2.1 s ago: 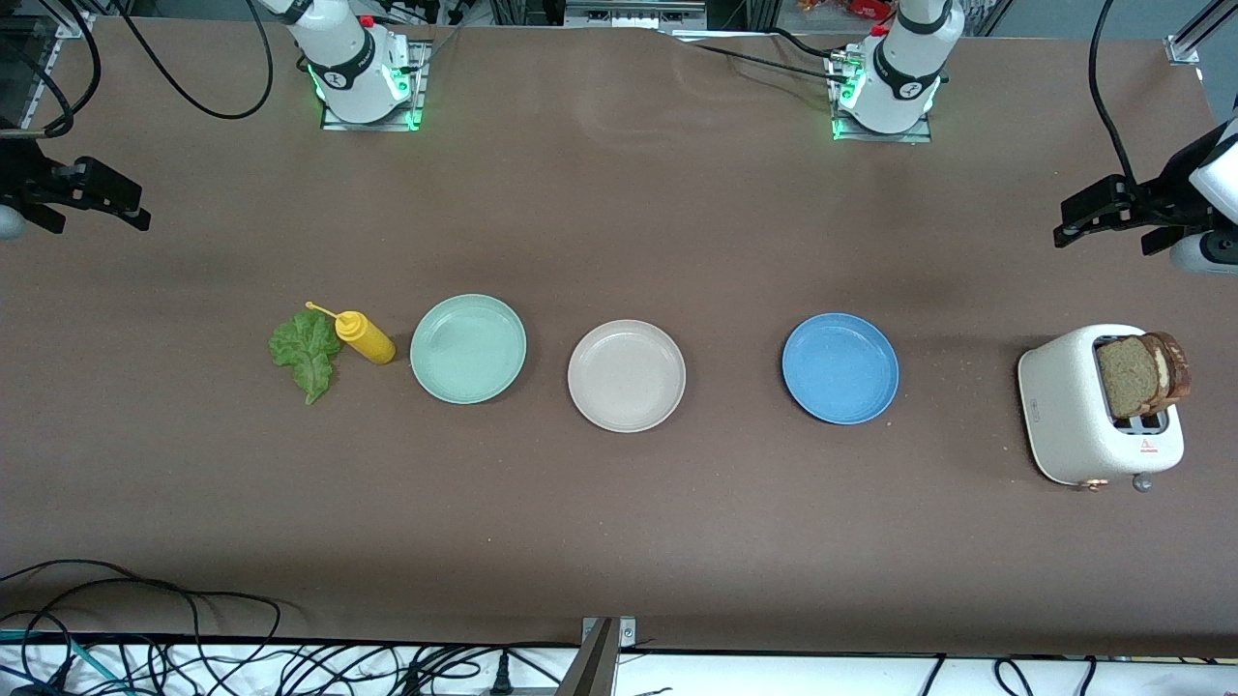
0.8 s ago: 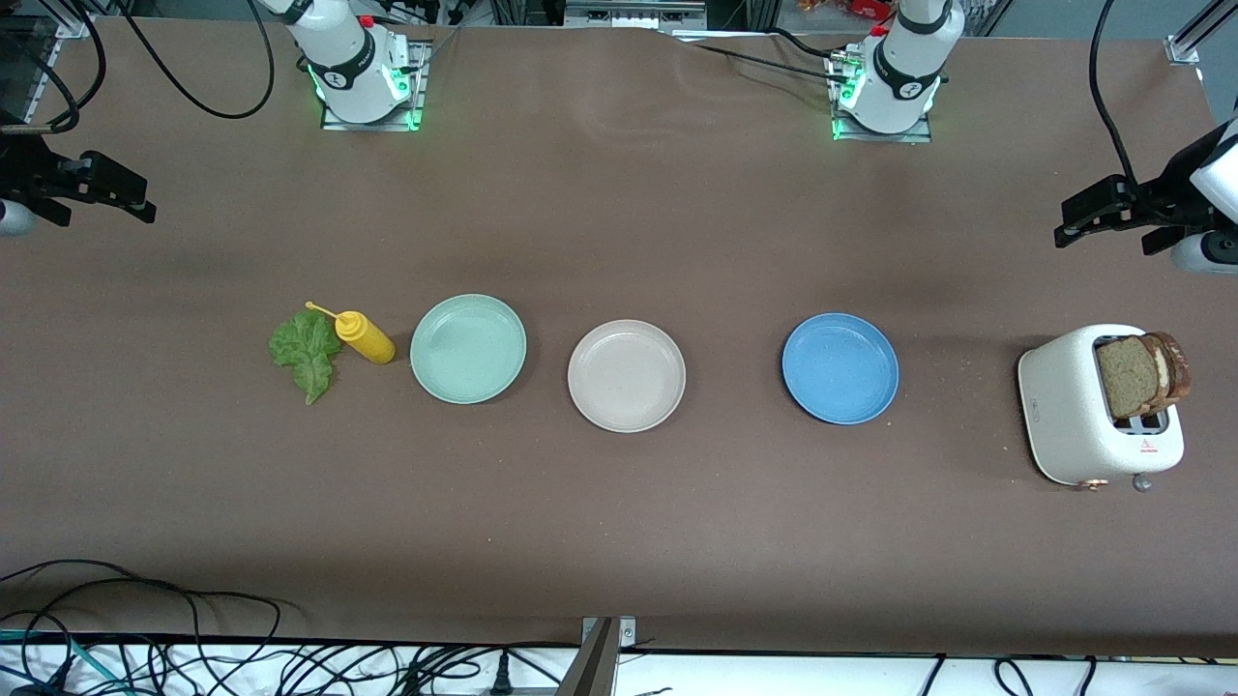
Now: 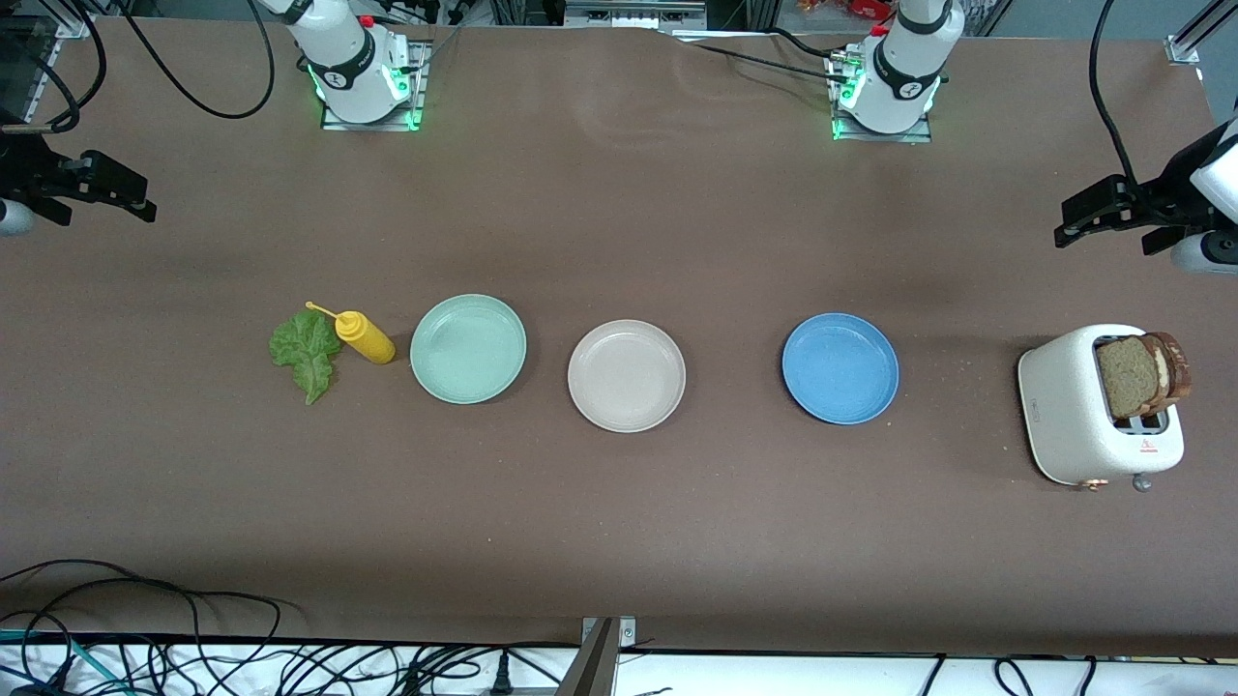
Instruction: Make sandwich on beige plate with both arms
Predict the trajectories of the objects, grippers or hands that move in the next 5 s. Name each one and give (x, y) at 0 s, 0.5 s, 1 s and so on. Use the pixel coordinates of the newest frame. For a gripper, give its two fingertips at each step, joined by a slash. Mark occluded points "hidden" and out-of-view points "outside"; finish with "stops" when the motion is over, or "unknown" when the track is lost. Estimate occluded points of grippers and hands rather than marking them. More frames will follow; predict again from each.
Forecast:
robot's left gripper: (1059, 239)/(1140, 246) (1059, 239)/(1140, 246) (1059, 239)/(1141, 246) (1059, 239)/(1140, 246) (1059, 239)/(1140, 246) (1058, 240)/(1138, 247) (1057, 241)/(1138, 248) (1054, 246)/(1134, 253) (1056, 247)/(1136, 254) (1072, 258)/(1153, 260) (1089, 321)/(1163, 319)

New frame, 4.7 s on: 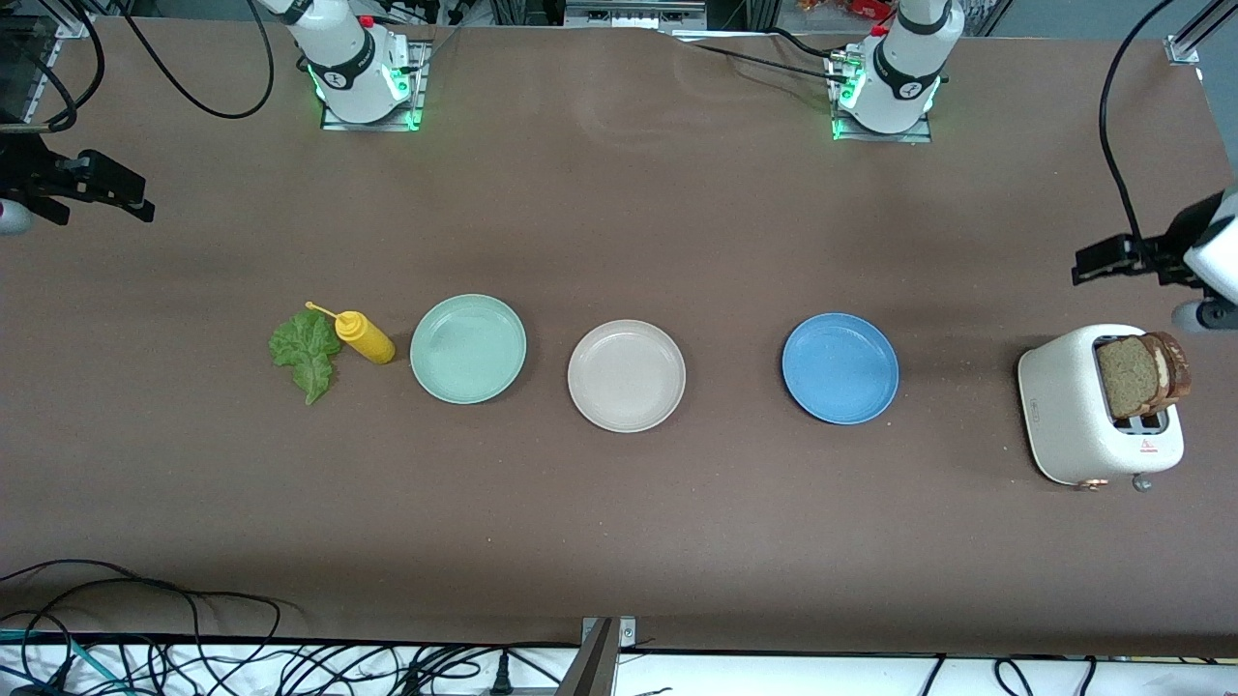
robot's left gripper: (1076, 275)/(1156, 275) (1095, 339)/(1168, 339) (1109, 368)/(1177, 372) (1111, 375)/(1177, 377) (1107, 381)/(1172, 383) (1095, 384)/(1159, 387) (1095, 388)/(1154, 390) (1108, 381)/(1144, 382) (1135, 376)/(1147, 377) (1166, 373)/(1175, 374) (1172, 358)/(1180, 359)

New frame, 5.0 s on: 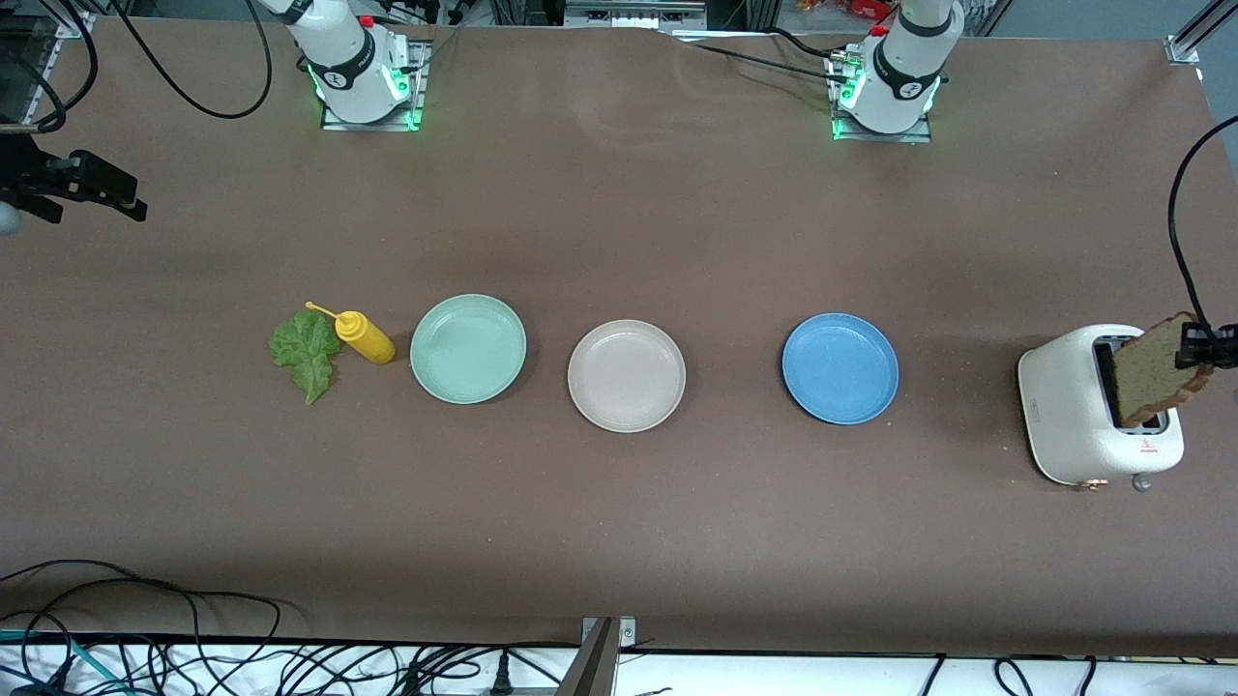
bread slice: (1161, 369) (1029, 348) (887, 328) (761, 319) (681, 323) (617, 329) (596, 342) (592, 352) (592, 358) (602, 370) (612, 381)
robot's left gripper: (1177, 360)/(1185, 361) (1060, 335)/(1067, 338) (894, 322)/(899, 325) (766, 315)/(771, 317) (673, 318)/(678, 318) (618, 322)/(623, 322) (597, 335)/(602, 334) (597, 342)/(602, 342) (598, 349)/(603, 349) (602, 354)/(607, 353) (624, 376)/(635, 375)

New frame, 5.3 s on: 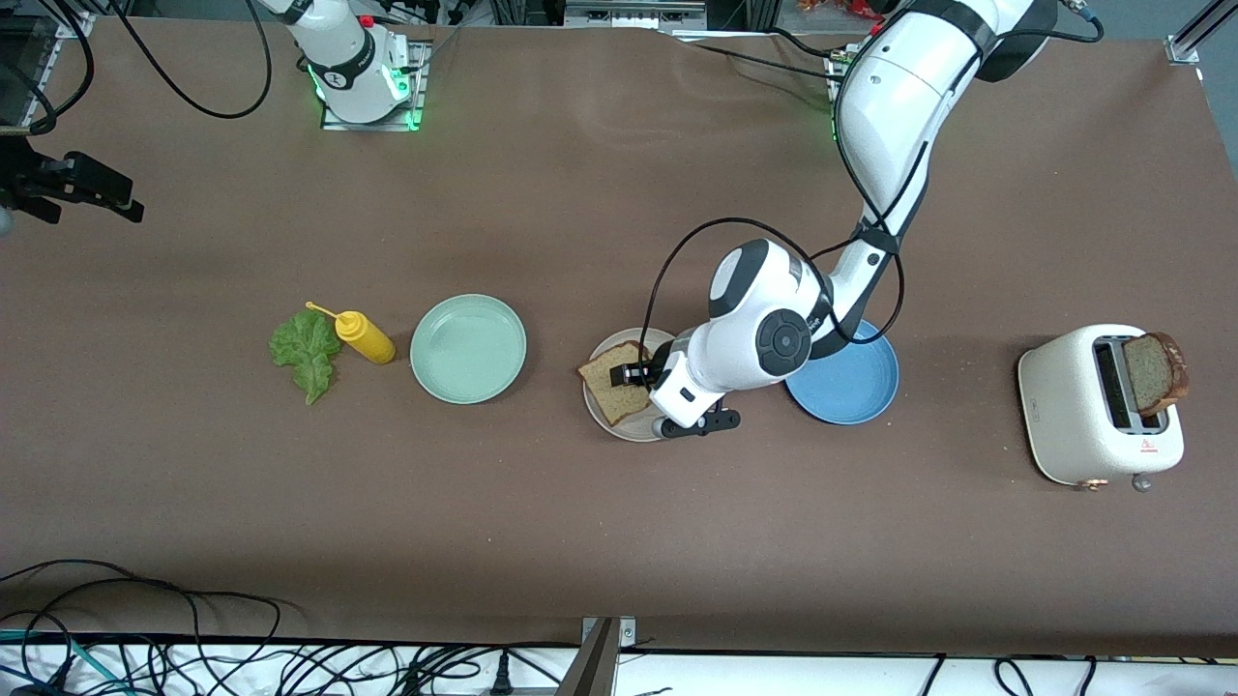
green lettuce leaf: (306, 350) (306, 350) (306, 350) (306, 350) (306, 350) (306, 350) (301, 356) (269, 364) (278, 365) (321, 360) (467, 355)
robot's left gripper: (615, 377)/(652, 374) (639, 391)/(687, 382) (687, 396)/(738, 389) (737, 402)/(791, 396) (818, 392)/(876, 395) (907, 384)/(969, 388) (957, 373)/(1024, 377) (991, 356)/(1063, 358) (1020, 350)/(1093, 350) (1034, 346)/(1107, 348) (1046, 346)/(1119, 348)
robot's right gripper: (60, 215)/(136, 215) (56, 237)/(127, 241) (105, 262)/(170, 265) (177, 337)/(236, 339) (239, 343)/(289, 345) (268, 342)/(312, 347) (283, 351)/(299, 354) (263, 361)/(270, 362) (210, 361)/(216, 361) (293, 355)/(299, 356) (458, 344)/(464, 347)

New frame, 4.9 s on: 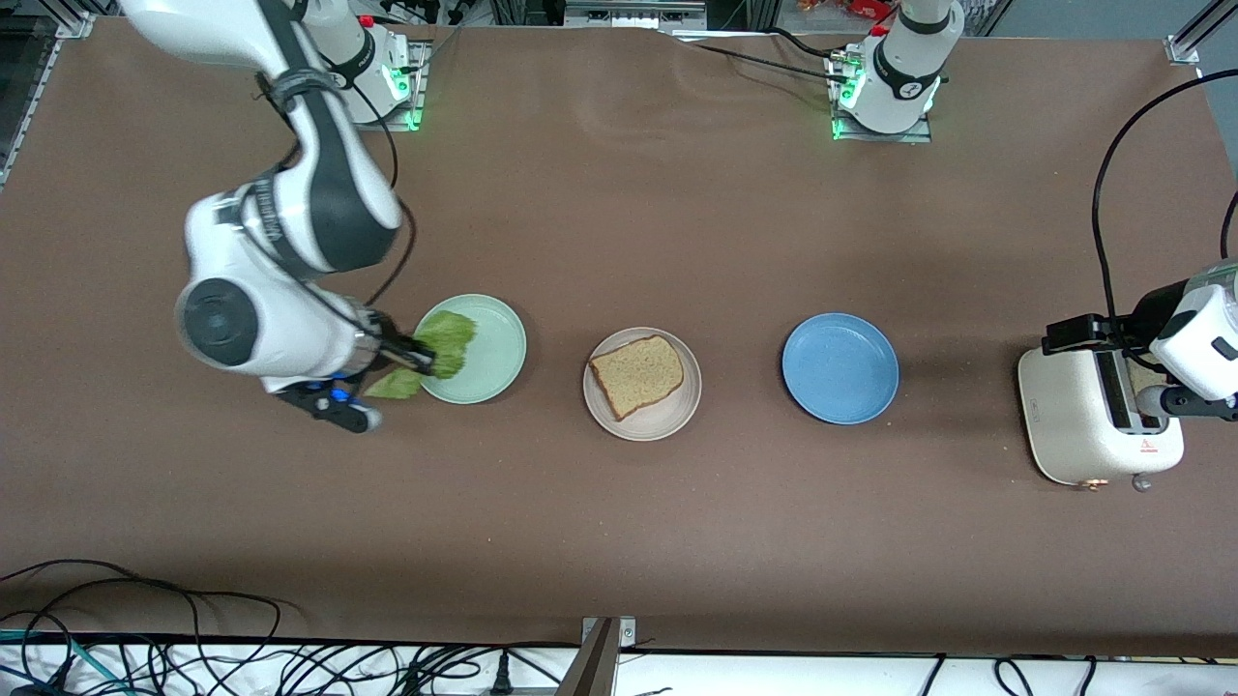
green lettuce leaf: (431, 352) (557, 363) (624, 358) (637, 368) stops
robot's right gripper: (414, 346)/(420, 349) (541, 356)/(546, 359) (612, 352)/(617, 355) (619, 343)/(647, 360) (604, 346)/(646, 373) (526, 353)/(572, 386) (399, 337)/(456, 362) (257, 328)/(321, 329) (183, 326)/(228, 306) (213, 349)/(241, 314) (250, 376)/(267, 330)

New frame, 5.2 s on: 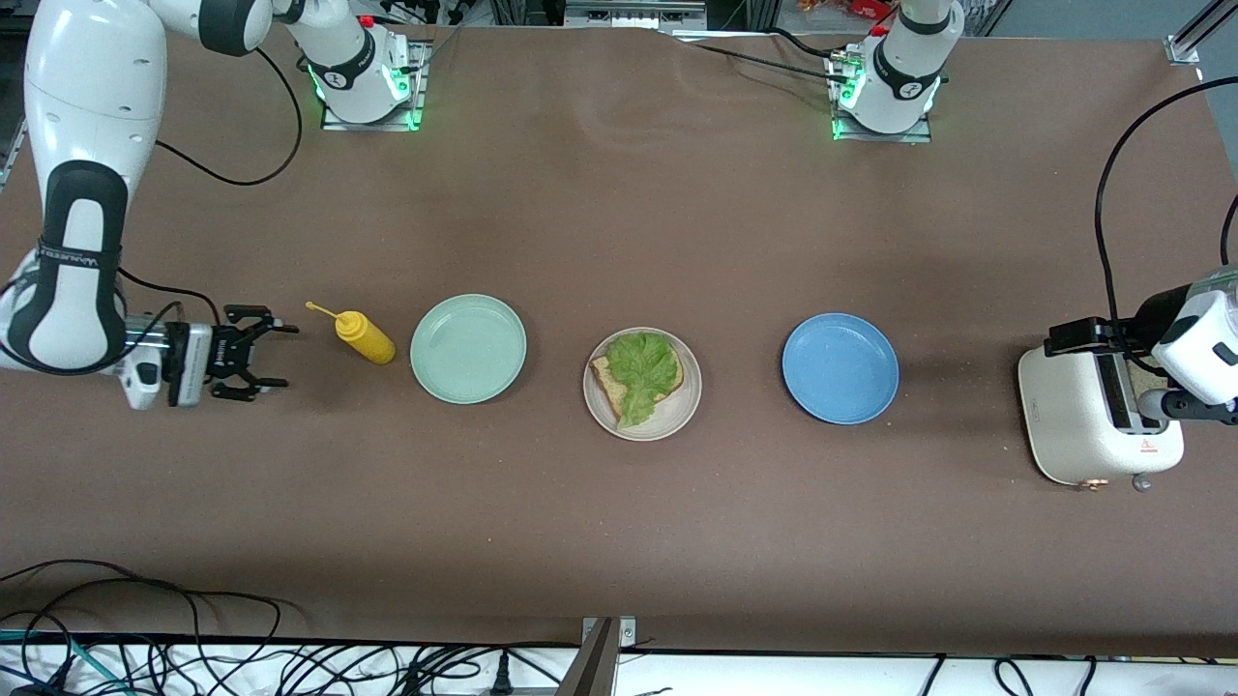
yellow mustard bottle: (362, 334) (362, 334) (362, 334) (362, 337) (362, 344) (363, 351) (376, 356) (451, 346) (496, 342) (508, 341) (520, 336)
robot's right gripper: (285, 380)/(295, 331) (326, 372)/(327, 321) (361, 368)/(359, 317) (377, 356)/(374, 320) (379, 348)/(378, 332) (373, 353)/(373, 348) (391, 361)/(391, 356) (454, 365)/(455, 360) (514, 349)/(515, 344) stops

